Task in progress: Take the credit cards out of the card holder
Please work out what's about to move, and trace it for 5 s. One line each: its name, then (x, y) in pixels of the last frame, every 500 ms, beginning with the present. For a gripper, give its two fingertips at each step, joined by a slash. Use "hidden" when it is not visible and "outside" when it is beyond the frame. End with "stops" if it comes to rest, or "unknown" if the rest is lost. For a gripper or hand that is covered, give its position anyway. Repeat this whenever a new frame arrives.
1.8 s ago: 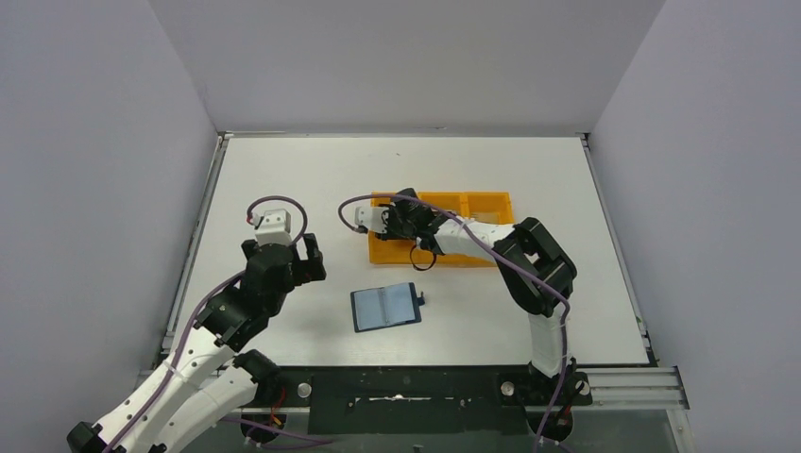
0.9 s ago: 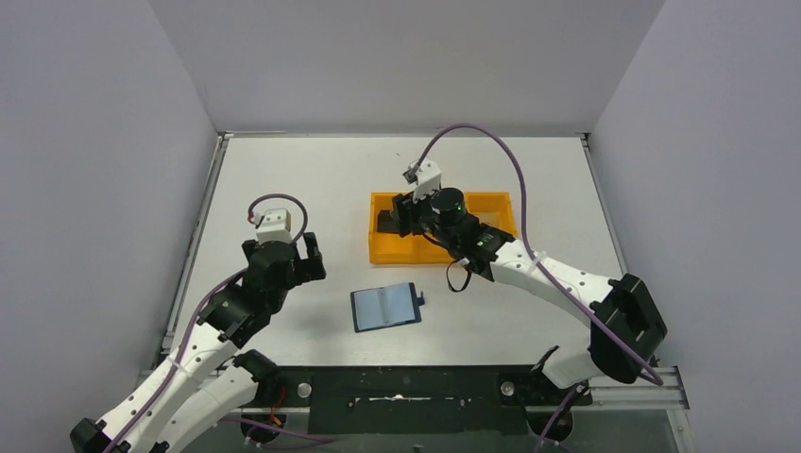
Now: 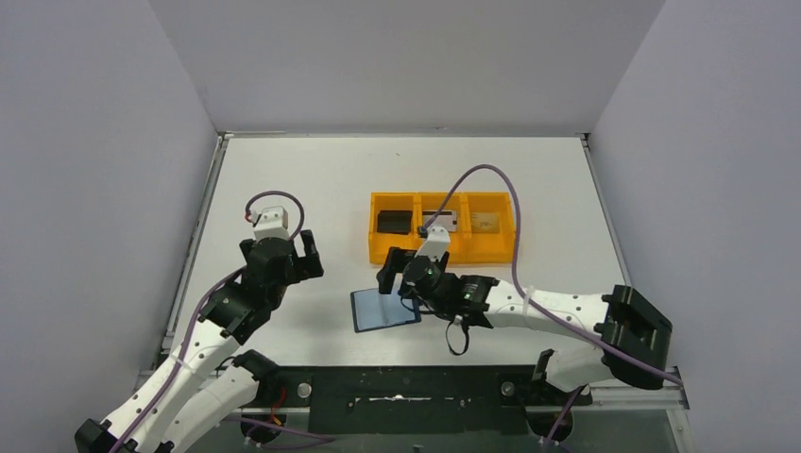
dark card holder with blue sleeves: (386, 307) (386, 307) (386, 307) (384, 307) (381, 303) (377, 303) (375, 303) (374, 303) stops
robot's left gripper: (281, 258)/(316, 252) (278, 256)/(314, 250) (269, 256)/(304, 247) (267, 257)/(303, 246) (268, 257)/(304, 247) (269, 257)/(304, 247) (270, 257)/(305, 247) (270, 258)/(306, 247) (309, 273)/(337, 267) (340, 309)/(360, 300) (346, 315)/(363, 304)
robot's right gripper: (375, 277)/(405, 279) (361, 295)/(389, 297) (348, 311)/(378, 309) (357, 312)/(376, 310) (354, 306)/(373, 306) (351, 305)/(369, 305) (349, 305)/(371, 305) (352, 306)/(364, 306) (358, 304)/(364, 306) stops

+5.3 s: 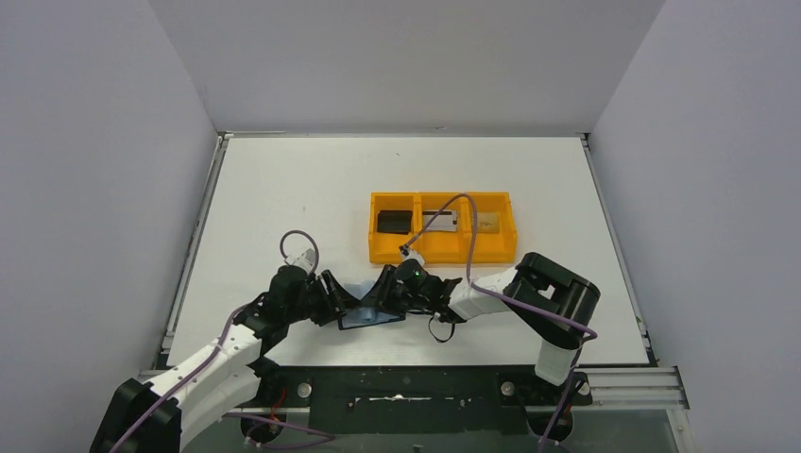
robot's left gripper: (351, 309)/(361, 303) (358, 308)/(359, 307) (353, 302)/(353, 302) (352, 294)/(352, 294) (362, 296)/(368, 297) (374, 299)/(385, 300) (347, 296)/(361, 293) (357, 296)/(371, 293) (353, 303)/(366, 299) (356, 307)/(365, 302) (358, 306)/(360, 305)
robot's right gripper: (358, 305)/(364, 308) (354, 302)/(364, 307) (354, 293)/(375, 300) (373, 293)/(396, 300) (384, 298)/(393, 301) (387, 301)/(396, 305) (375, 289)/(384, 291) (371, 300)/(378, 302) stops

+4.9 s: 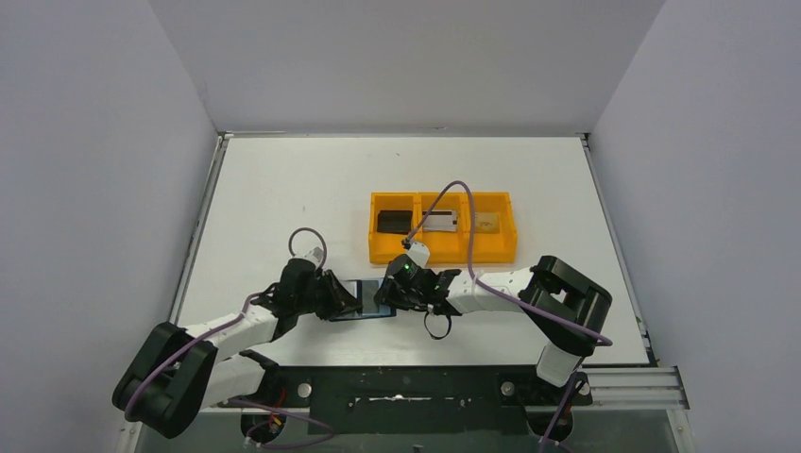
black credit card: (368, 297) (367, 297) (361, 295) (355, 293) (352, 289) (347, 279) (342, 275) (342, 268) (351, 271) (361, 276) (367, 277)
robot's left gripper: (359, 306)/(361, 304) (360, 306)/(361, 305) (355, 302)/(355, 302) (350, 300)/(350, 300) (349, 300)/(349, 300) (343, 287)/(343, 287) (338, 282)/(338, 282) (337, 276)/(337, 276) (344, 279)/(344, 279) (356, 283)/(356, 283) (361, 285)/(361, 285)
robot's right gripper: (372, 301)/(377, 302) (372, 301)/(377, 302) (375, 300)/(379, 301) (375, 297)/(382, 298) (365, 299)/(372, 300) (367, 298)/(373, 300) (369, 299)/(377, 300) (364, 287)/(380, 290) (367, 286)/(385, 290) (371, 276)/(381, 280) (367, 279)/(370, 281)

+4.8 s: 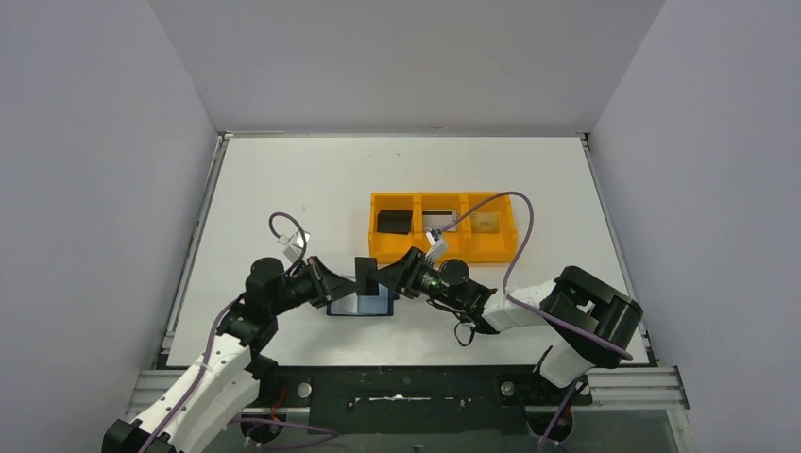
black credit card: (367, 277) (368, 277) (369, 278) (381, 278) (398, 277) (419, 273) (428, 274) (432, 278) (434, 279) (433, 274) (424, 260)
robot's left gripper: (360, 284)/(360, 284) (361, 287)/(361, 287) (361, 287)/(361, 287) (358, 289)/(363, 286) (350, 299)/(363, 292) (351, 293)/(381, 289) (356, 296)/(387, 296) (365, 295)/(378, 296) (361, 296)/(385, 297) (328, 271)/(360, 266) (291, 258)/(327, 250)
robot's right gripper: (368, 278)/(373, 281) (370, 282)/(372, 283) (373, 281)/(373, 281) (376, 281)/(376, 281) (401, 280)/(401, 280) (419, 275)/(419, 275) (430, 277)/(430, 277) (433, 281)/(433, 281) (434, 282)/(434, 282) (433, 277)/(433, 277) (422, 260)/(422, 260)

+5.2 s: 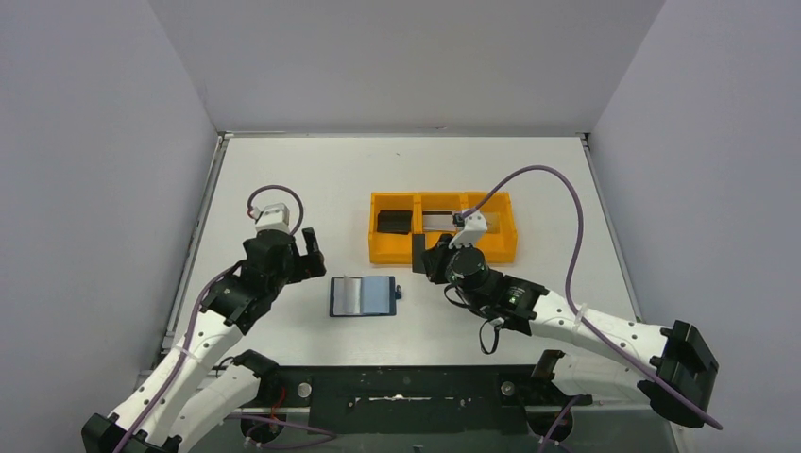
black credit card: (419, 253) (406, 237) (397, 238) (393, 236) (394, 228) (391, 225) stops
robot's left gripper: (285, 262)/(321, 255) (281, 256)/(318, 249) (272, 254)/(309, 245) stops
robot's right gripper: (417, 255)/(417, 255) (402, 240)/(402, 240) (389, 235)/(389, 235) (391, 218)/(391, 218) (386, 217)/(386, 217) (384, 215)/(384, 215) (386, 211)/(386, 211) (387, 219)/(387, 215) (390, 223)/(391, 213) (390, 216)/(393, 203) (377, 200)/(384, 196)

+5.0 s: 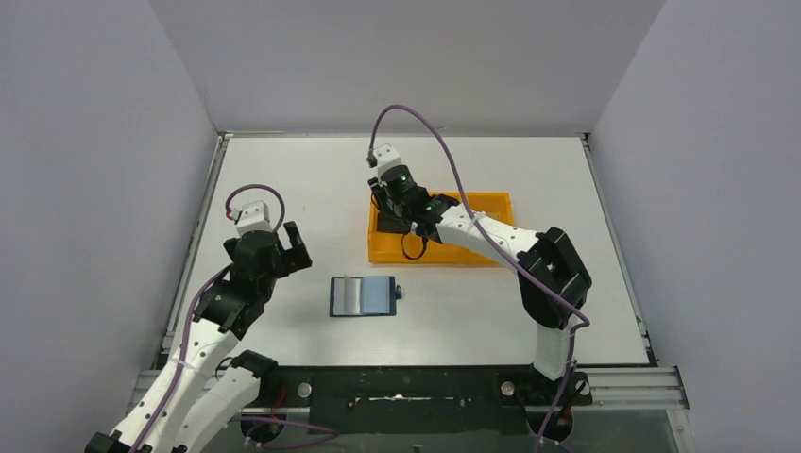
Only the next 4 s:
robot's left gripper: (267, 255)/(303, 245) (267, 256)/(303, 245) (267, 256)/(303, 246) (268, 257)/(304, 246) (269, 257)/(305, 247) (268, 257)/(304, 247) (256, 254)/(292, 240) (251, 251)/(287, 235) (251, 250)/(287, 234)
robot's right gripper: (377, 200)/(385, 196) (375, 232)/(378, 232) (378, 232)/(381, 232) (377, 223)/(383, 223) (370, 220)/(382, 219) (381, 230)/(409, 226) (457, 218)/(495, 228) (514, 224)/(551, 243) (507, 231)/(544, 247)

